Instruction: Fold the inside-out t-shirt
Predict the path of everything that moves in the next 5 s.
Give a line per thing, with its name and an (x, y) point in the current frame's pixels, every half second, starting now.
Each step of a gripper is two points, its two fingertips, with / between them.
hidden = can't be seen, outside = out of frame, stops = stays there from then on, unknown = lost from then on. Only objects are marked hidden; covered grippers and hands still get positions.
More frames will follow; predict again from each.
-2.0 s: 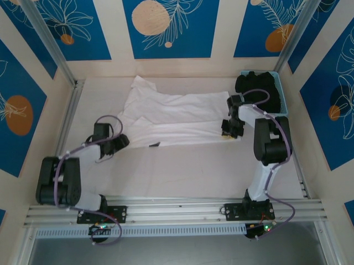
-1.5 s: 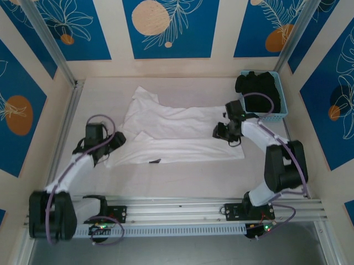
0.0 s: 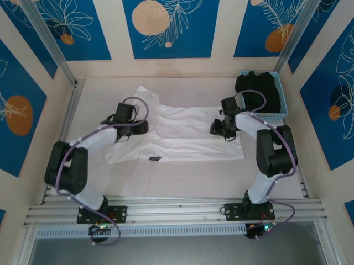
white t-shirt: (174, 132) (173, 138) (174, 142) (174, 142) (175, 141) (176, 140) (176, 140) (177, 138) (177, 139) (177, 144) (177, 147)
robot's left gripper: (134, 127)/(145, 126) (115, 161)/(126, 156) (117, 124)/(129, 119) (124, 117)/(135, 113) (127, 110)/(138, 106) (137, 94)/(145, 92) (146, 93)/(147, 93) (145, 90)/(145, 90) (137, 87)/(137, 87) (127, 112)/(127, 112) (127, 146)/(127, 146)
robot's right gripper: (212, 133)/(219, 134) (218, 149)/(224, 151) (226, 118)/(234, 121) (232, 120)/(240, 121) (235, 117)/(238, 118) (234, 116)/(234, 116) (233, 116)/(234, 116) (235, 114)/(235, 114) (239, 115)/(239, 115) (240, 131)/(241, 131) (236, 137)/(243, 140)

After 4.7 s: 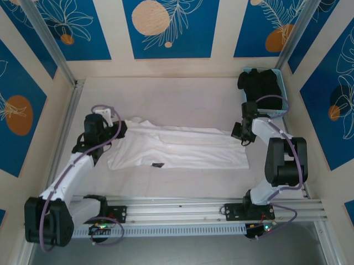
robot's left gripper: (125, 123)/(125, 123) (124, 151)/(130, 148) (126, 131)/(134, 129) (132, 126)/(136, 124) (125, 123)/(126, 123) (121, 123)/(124, 121) (127, 120)/(138, 120) (131, 126)/(136, 127) (126, 123)/(127, 123) (120, 125)/(122, 124) (107, 133)/(118, 126)
robot's right gripper: (239, 136)/(240, 136) (218, 128)/(227, 129) (152, 132)/(160, 129) (146, 133)/(147, 132) (150, 137)/(150, 137) (148, 155)/(149, 154) (155, 145)/(159, 143) (164, 143)/(169, 143) (168, 143)/(170, 143) stops

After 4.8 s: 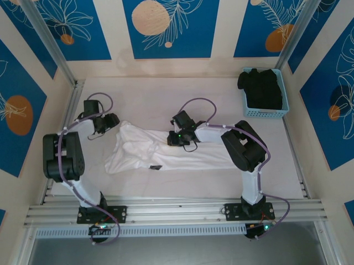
white t-shirt: (175, 150) (175, 150) (175, 149) (176, 149) (173, 148) (153, 142) (126, 135) (144, 136) (159, 136) stops
robot's left gripper: (110, 126)/(117, 121) (111, 141)/(125, 133) (121, 146)/(134, 141) (129, 145)/(135, 143) (133, 141)/(134, 141) (110, 130)/(110, 130) (90, 121)/(90, 121) (141, 123)/(143, 123) (162, 124)/(174, 123) (144, 138)/(157, 138) (161, 136)/(162, 136)
robot's right gripper: (169, 143)/(171, 143) (168, 143)/(172, 143) (168, 143)/(172, 143) (168, 143)/(172, 143) (169, 141)/(174, 140) (177, 133)/(183, 132) (192, 131)/(198, 132) (196, 132)/(202, 132) (195, 132)/(202, 132) (171, 118)/(178, 118) (178, 118)/(178, 118)

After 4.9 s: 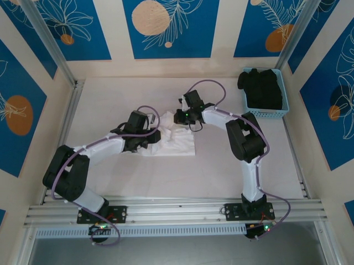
white t-shirt: (159, 136) (164, 135) (168, 134) (166, 138) (165, 142) (164, 143) (164, 143) (164, 143) (166, 127) (167, 133) (168, 138)
robot's left gripper: (158, 136)/(160, 136) (181, 139)/(184, 140) (183, 141)/(190, 144) (142, 128)/(151, 125) (154, 160)/(164, 161) (132, 131)/(145, 128) (144, 124)/(154, 121) (151, 122)/(151, 122) (150, 95)/(150, 95) (152, 104)/(153, 104) (157, 139)/(157, 139)
robot's right gripper: (175, 120)/(176, 120) (188, 110)/(189, 110) (204, 115)/(210, 117) (184, 147)/(189, 147) (181, 121)/(186, 121) (182, 112)/(193, 112) (176, 119)/(186, 120) (177, 120)/(178, 120) (183, 93)/(183, 93) (187, 97)/(188, 97) (187, 133)/(188, 133)

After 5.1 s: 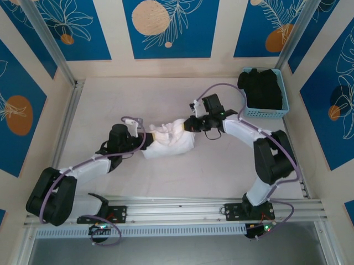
white t-shirt: (168, 140) (165, 132) (165, 132) (166, 132) (170, 131) (133, 123) (97, 120) (91, 120) stops
robot's left gripper: (153, 135)/(154, 135) (137, 123)/(145, 121) (138, 129)/(145, 127) (139, 132)/(147, 130) (150, 134)/(156, 131) (121, 118)/(121, 118) (76, 118)/(77, 118) (66, 124)/(84, 118) (84, 140)/(103, 132) (93, 130)/(112, 128) (105, 130)/(123, 130)
robot's right gripper: (184, 128)/(184, 128) (178, 120)/(183, 120) (179, 127)/(185, 126) (182, 132)/(190, 131) (187, 132)/(195, 131) (192, 135)/(200, 134) (191, 132)/(199, 132) (201, 128)/(218, 128) (229, 130)/(249, 131) (227, 123)/(246, 124) (227, 122)/(245, 123)

